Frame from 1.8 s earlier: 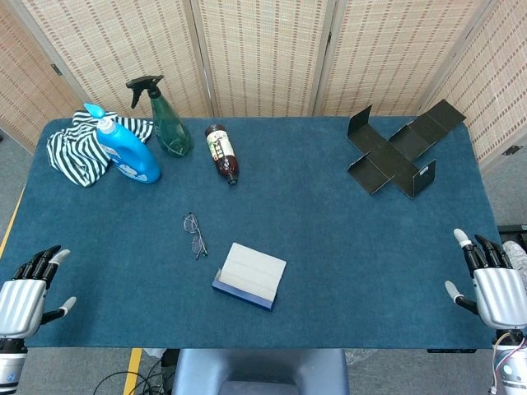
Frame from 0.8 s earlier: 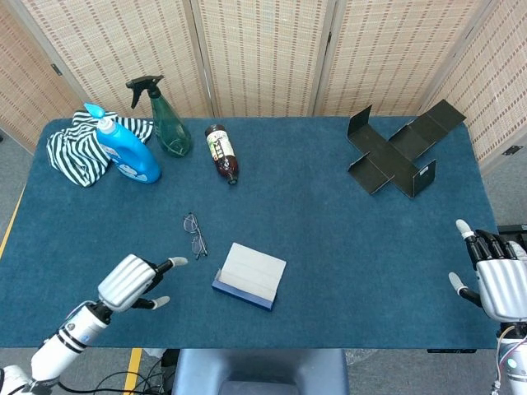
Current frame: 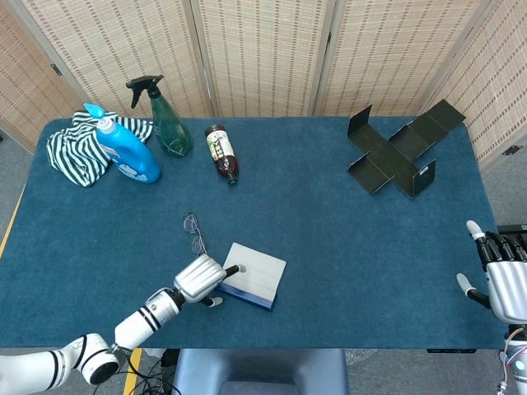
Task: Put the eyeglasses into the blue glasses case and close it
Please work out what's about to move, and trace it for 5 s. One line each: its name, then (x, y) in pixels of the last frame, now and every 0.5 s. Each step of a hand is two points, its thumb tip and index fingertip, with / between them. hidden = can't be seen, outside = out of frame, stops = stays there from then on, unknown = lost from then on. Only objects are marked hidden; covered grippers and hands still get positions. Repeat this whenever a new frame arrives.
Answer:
blue glasses case: (249, 276) (253, 273) (246, 264) (228, 262) (225, 274) (225, 274) (224, 273) (216, 267) (206, 260) stops
left robot hand: (221, 300)/(244, 268) (227, 290)/(243, 263) (214, 282)/(225, 256) (199, 297)/(209, 273) (220, 316)/(232, 295) (237, 310)/(263, 287) (236, 305)/(264, 281) (230, 292)/(255, 266) (216, 260)/(232, 235) (197, 236)/(203, 218) (189, 238)/(188, 225)

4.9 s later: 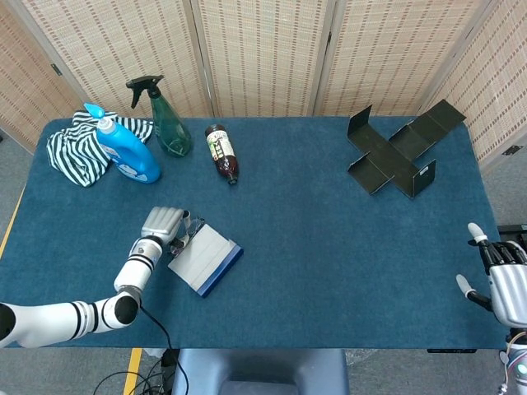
thin-framed eyeglasses: (186, 237) (186, 237) (186, 238) (186, 239) (186, 237) (187, 236) (203, 249) (214, 264) stops
left robot hand: (188, 238)/(189, 225) (192, 239)/(187, 228) (194, 239)/(188, 230) (189, 241)/(188, 231) (184, 241)/(186, 231) (186, 242)/(188, 232) (200, 253)/(203, 242) (209, 267)/(216, 247) (208, 272)/(220, 242) (226, 272)/(214, 250) (223, 272)/(208, 262)
right robot hand: (459, 276)/(471, 225) (461, 278)/(474, 226) (464, 280)/(478, 228) (465, 280)/(479, 228) (467, 279)/(482, 228) (466, 278)/(481, 226) (468, 279)/(483, 228) (466, 279)/(482, 227) stops

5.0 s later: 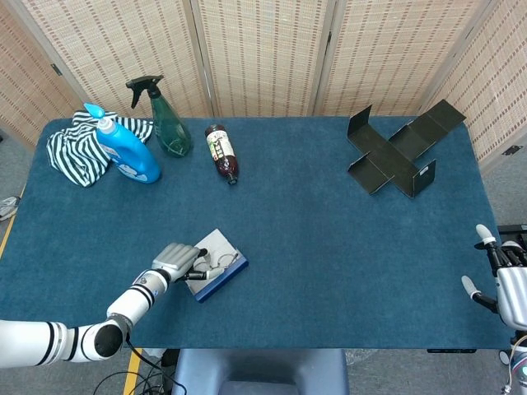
thin-framed eyeglasses: (217, 265) (220, 269) (225, 271) (225, 271) (225, 271) (200, 268) (183, 260) (182, 259) (182, 259) (179, 265) (173, 275)
blue glasses case: (211, 265) (211, 265) (215, 268) (215, 268) (215, 268) (190, 268) (175, 270) (174, 270) (174, 270) (172, 276) (168, 289)
left robot hand: (222, 271)/(207, 261) (231, 285)/(217, 272) (233, 281)/(220, 265) (256, 302)/(251, 276) (261, 300)/(253, 272) (233, 270)/(219, 244) (191, 247)/(171, 233) (188, 253)/(171, 232) (201, 256)/(186, 234) (189, 269)/(186, 242) (166, 281)/(181, 246)

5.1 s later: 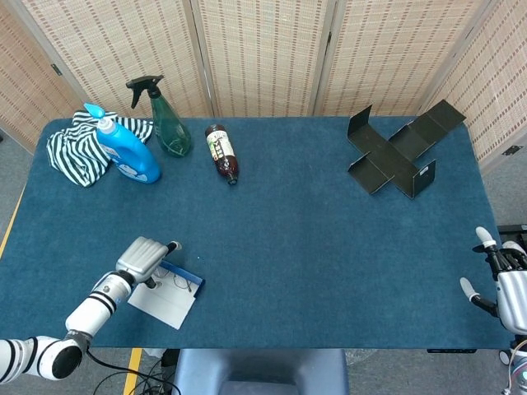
thin-framed eyeglasses: (171, 278) (172, 276) (173, 265) (170, 254) (170, 254) (170, 254) (170, 254) (170, 254) (170, 253) (172, 248) (175, 242)
blue glasses case: (167, 292) (169, 290) (173, 279) (172, 267) (172, 267) (172, 267) (172, 267) (172, 267) (172, 266) (173, 259) (175, 248)
left robot hand: (160, 285)/(179, 248) (182, 280)/(198, 244) (182, 263)/(194, 228) (174, 252)/(185, 218) (168, 282)/(186, 249) (166, 298)/(185, 261) (163, 301)/(182, 265) (164, 300)/(179, 264) (163, 298)/(175, 263) (162, 287)/(171, 255) (161, 270)/(167, 243)

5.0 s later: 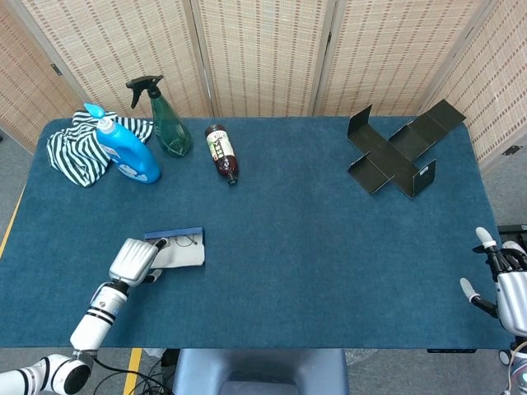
thin-framed eyeglasses: (175, 242) (174, 243) (171, 253) (166, 258) hidden hidden hidden hidden hidden hidden hidden
blue glasses case: (175, 249) (175, 246) (171, 255) (166, 259) (160, 248) (157, 241) stops
left robot hand: (161, 271)/(167, 243) (161, 264)/(163, 252) (155, 269)/(156, 260) (146, 261)/(148, 252) (146, 242)/(146, 233) (142, 234)/(147, 213) (143, 245)/(151, 214) (151, 255)/(157, 224) (149, 253)/(153, 222) (134, 253)/(136, 214) (92, 262)/(84, 220)
right robot hand: (462, 281)/(478, 230) (461, 279)/(477, 228) (459, 280)/(475, 230) (457, 279)/(473, 229) (458, 281)/(473, 230) (458, 281)/(473, 230) (458, 280)/(474, 230) (458, 280)/(474, 229) (458, 278)/(474, 227) (457, 276)/(470, 225) (448, 276)/(456, 225)

